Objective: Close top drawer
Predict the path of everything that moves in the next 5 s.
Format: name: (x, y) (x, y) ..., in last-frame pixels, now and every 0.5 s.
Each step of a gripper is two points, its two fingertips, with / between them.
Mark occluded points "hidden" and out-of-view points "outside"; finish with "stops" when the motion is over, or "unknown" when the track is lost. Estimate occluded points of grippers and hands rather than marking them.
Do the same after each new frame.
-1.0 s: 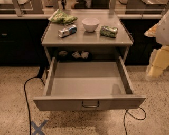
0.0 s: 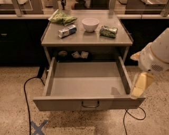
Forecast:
grey drawer with metal handle: (89, 83) (89, 83) (89, 83) (89, 83) (89, 83) (89, 83) (88, 75) (88, 74) (88, 69) (88, 69) (88, 67)
black pouch with white labels: (75, 56) (75, 56) (75, 56) (75, 56) (75, 56) (75, 56) (75, 51) (75, 50) (76, 46) (76, 46) hidden
robot gripper: (131, 57)/(133, 97) (124, 72)/(124, 109) (124, 78)/(123, 115) (123, 85)/(121, 121) (121, 93)/(119, 127) (118, 100)/(118, 133) (113, 94)/(115, 125) (111, 91)/(112, 122) (103, 84)/(103, 111) (102, 83)/(102, 110) (99, 78)/(99, 104)

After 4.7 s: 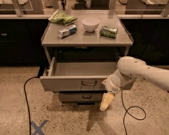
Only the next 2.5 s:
grey drawer with metal handle: (88, 69) (88, 65) (88, 64) (88, 62) (88, 59) (87, 56)
robot gripper: (102, 83)/(102, 110) (98, 76)/(98, 101) (97, 73)/(97, 97) (99, 72)/(97, 94) (102, 68)/(99, 88) (104, 64)/(101, 82)

